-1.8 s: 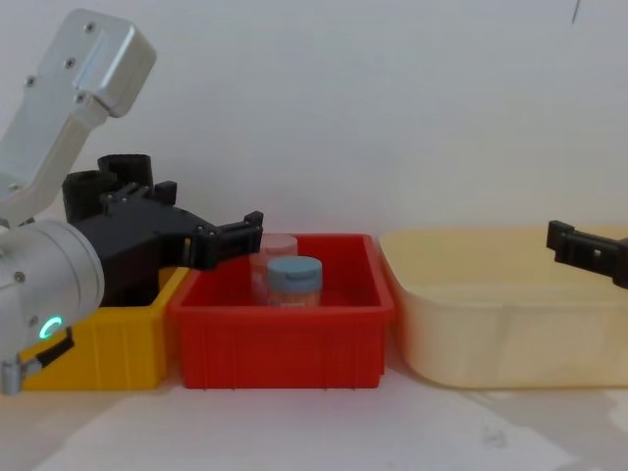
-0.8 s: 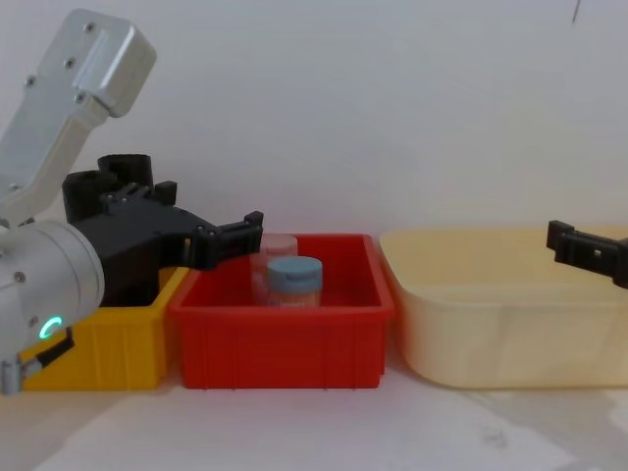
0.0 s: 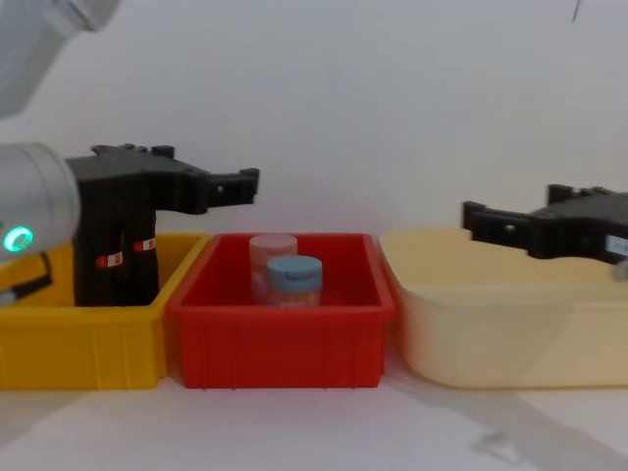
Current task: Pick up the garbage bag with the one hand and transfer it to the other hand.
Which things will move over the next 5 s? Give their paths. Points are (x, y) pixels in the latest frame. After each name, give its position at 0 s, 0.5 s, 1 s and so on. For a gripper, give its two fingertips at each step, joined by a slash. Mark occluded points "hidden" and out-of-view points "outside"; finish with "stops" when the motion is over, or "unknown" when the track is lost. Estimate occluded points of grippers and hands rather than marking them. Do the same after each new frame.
left gripper: (253, 185)/(167, 162) (139, 172)/(56, 158) (106, 184)/(25, 172) (93, 204)/(14, 191) (84, 219)/(13, 205) (100, 220)/(44, 207) (115, 225)/(60, 212) (121, 227)/(67, 214) stops
right gripper: (468, 218)/(552, 198) (341, 218)/(422, 194) (278, 217)/(355, 195) (232, 216)/(304, 197) (194, 214)/(261, 198) (188, 216)/(252, 201) (188, 226)/(246, 210) (206, 231)/(259, 216) (232, 240)/(294, 221) (251, 258)/(320, 232) (259, 274)/(323, 249)

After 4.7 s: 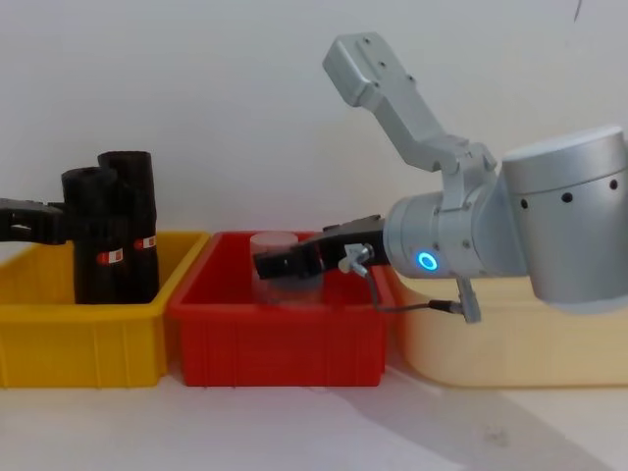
left gripper: (123, 228)/(68, 215) (123, 228)/(68, 215) (123, 228)/(68, 215) (118, 227)/(72, 216) (110, 225)/(77, 217) stops
right gripper: (257, 266)/(327, 238) (260, 280)/(320, 256) (265, 288)/(307, 271) (268, 288)/(300, 275) stops

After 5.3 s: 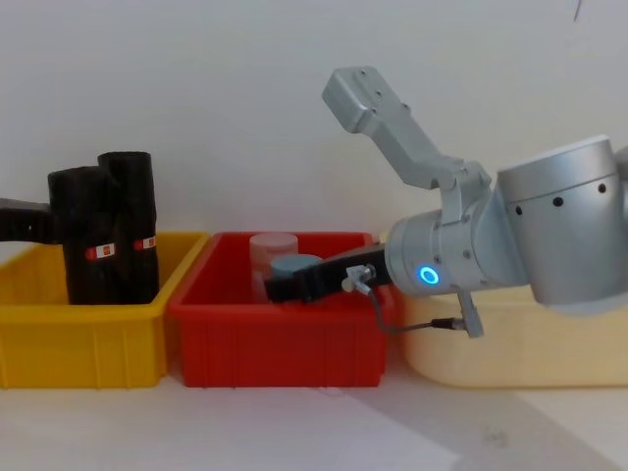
black garbage bag roll: (91, 260) (99, 230) (128, 139) (187, 101) (262, 87) (297, 79) (306, 74) (312, 71) stops
blue-lidded toothpick jar: (297, 304) (293, 282) (315, 181) (395, 122) (498, 129) (521, 174) (490, 243) (472, 289) stops
left gripper: (106, 225)/(80, 218) (112, 194)/(86, 188) (133, 101)/(111, 100) (193, 61)/(172, 63) (264, 48)/(247, 52) (298, 40)/(283, 45) (307, 36)/(293, 41) (313, 32)/(300, 38) stops
right gripper: (269, 288)/(299, 276) (267, 265)/(297, 253) (292, 158)/(321, 152) (374, 100)/(402, 97) (475, 111)/(506, 106) (513, 119)/(557, 111) (510, 126)/(572, 114) (490, 117)/(562, 102) (399, 88)/(471, 70) (327, 90)/(395, 71) (285, 107)/(342, 89)

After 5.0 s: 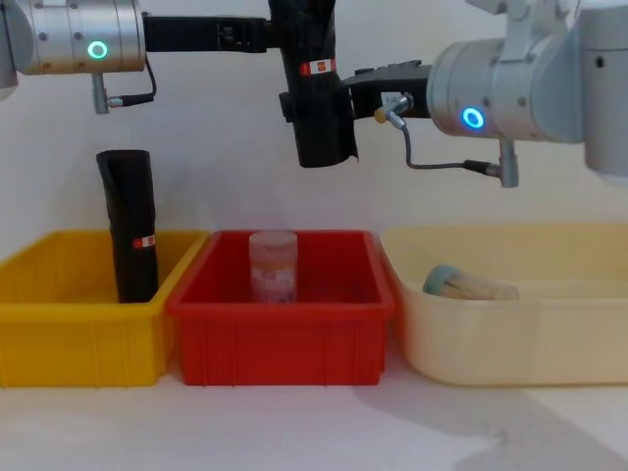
black garbage bag roll: (313, 71) (313, 71) (313, 71) (313, 71) (313, 71) (312, 71) (323, 69) (342, 64) (455, 61) (549, 80) (616, 245)
left gripper: (314, 32)/(300, 38) (314, 32)/(300, 38) (314, 32)/(300, 38) (314, 32)/(300, 38) (314, 32)/(300, 38) (314, 32)/(300, 38) (321, 33)/(298, 36) (332, 35)/(295, 32) stops
right gripper: (285, 107)/(342, 89) (290, 116)/(335, 101) (282, 119)/(323, 105) (277, 118)/(316, 107) (278, 117)/(310, 108) (279, 117)/(307, 109) (290, 113)/(318, 106) (309, 108)/(337, 101) (422, 104)/(450, 98) (512, 120)/(545, 113) (541, 133)/(604, 114)

